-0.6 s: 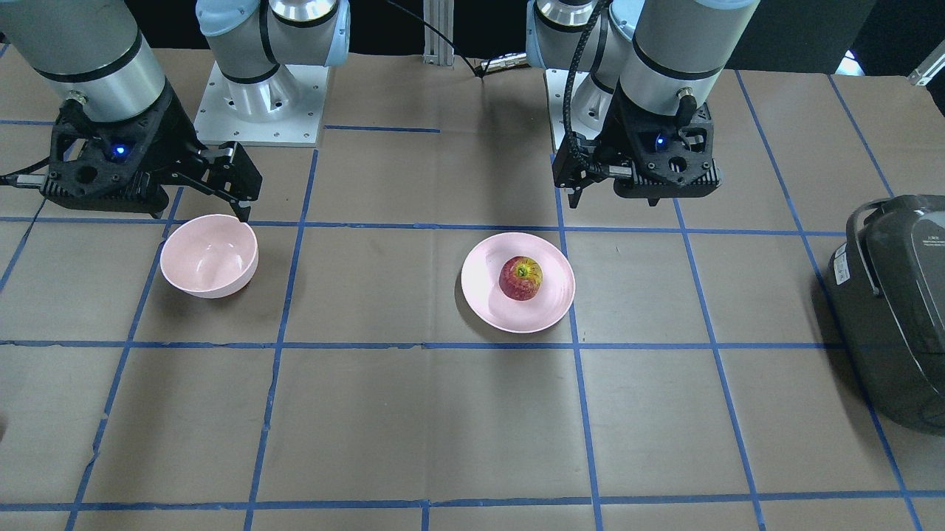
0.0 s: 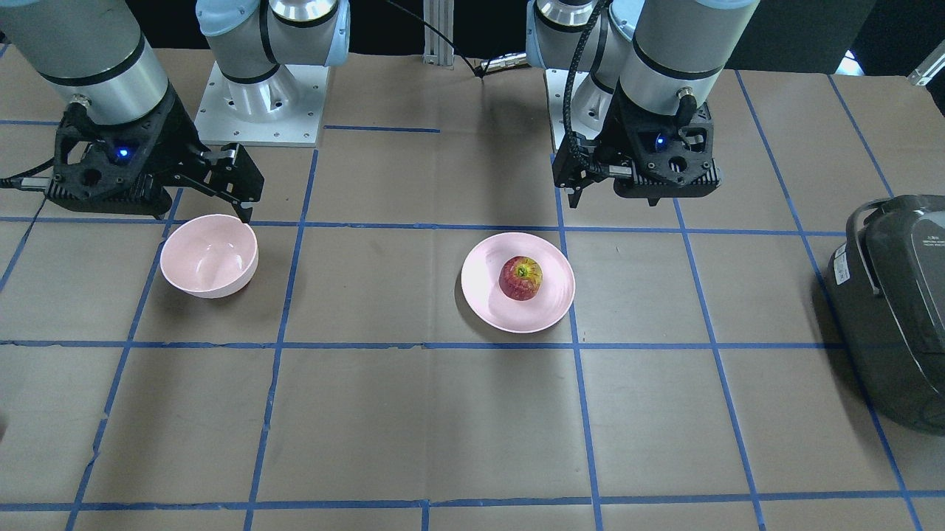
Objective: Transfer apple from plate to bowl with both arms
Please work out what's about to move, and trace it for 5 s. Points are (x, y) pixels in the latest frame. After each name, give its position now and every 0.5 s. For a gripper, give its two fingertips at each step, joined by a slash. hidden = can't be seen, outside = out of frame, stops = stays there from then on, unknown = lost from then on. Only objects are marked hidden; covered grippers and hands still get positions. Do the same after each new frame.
red apple: (520, 277) (520, 277) (520, 277) (520, 277) (520, 277) (519, 274) (519, 270) (518, 266) (471, 269) (423, 272) (374, 275)
pink bowl: (210, 255) (210, 255) (210, 255) (210, 255) (210, 255) (252, 259) (307, 264) (361, 268) (363, 271) stops
robot's left gripper: (650, 198)/(577, 201) (638, 202)/(567, 204) (607, 235)/(544, 236) (566, 269)/(512, 268) (543, 278)/(492, 276) (541, 284)/(491, 281) (538, 289)/(498, 284) (546, 271)/(501, 267) (537, 264)/(491, 265) (465, 274)/(420, 281) (401, 281)/(358, 287)
robot's right gripper: (249, 220)/(173, 217) (235, 233)/(163, 229) (195, 260)/(131, 254) (188, 281)/(134, 279) (190, 273)/(173, 272) (200, 276)/(198, 276) (274, 277)/(272, 277) (326, 270)/(323, 270) (336, 274)/(314, 274) (306, 281)/(249, 277) (198, 268)/(126, 255)

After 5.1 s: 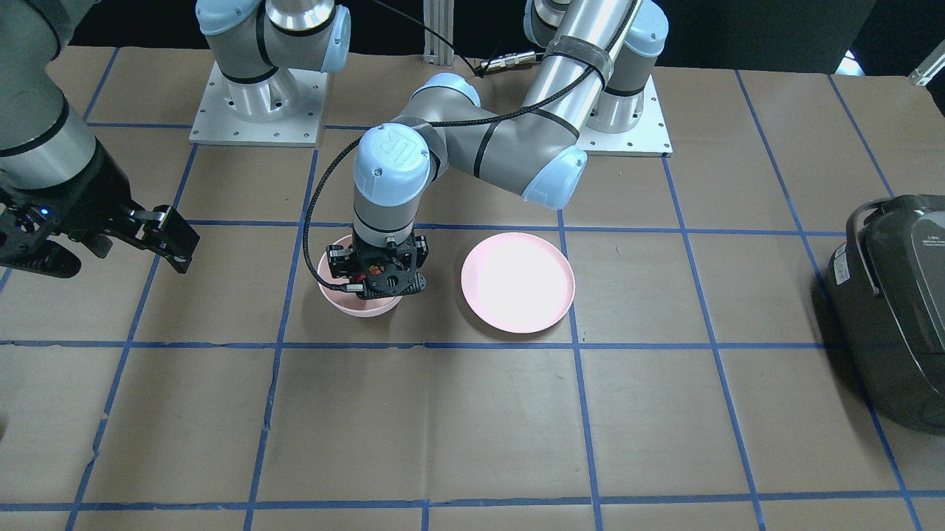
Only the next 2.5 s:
robot's left gripper: (398, 279)/(356, 285) (387, 271)/(344, 276) (409, 241)/(352, 243) (511, 195)/(448, 195) (594, 199)/(525, 197) (607, 216)/(534, 215)
robot's right gripper: (191, 267)/(119, 254) (173, 265)/(100, 250) (173, 262)/(100, 247) (207, 248)/(133, 237) (246, 243)/(170, 237) (249, 243)/(174, 238)

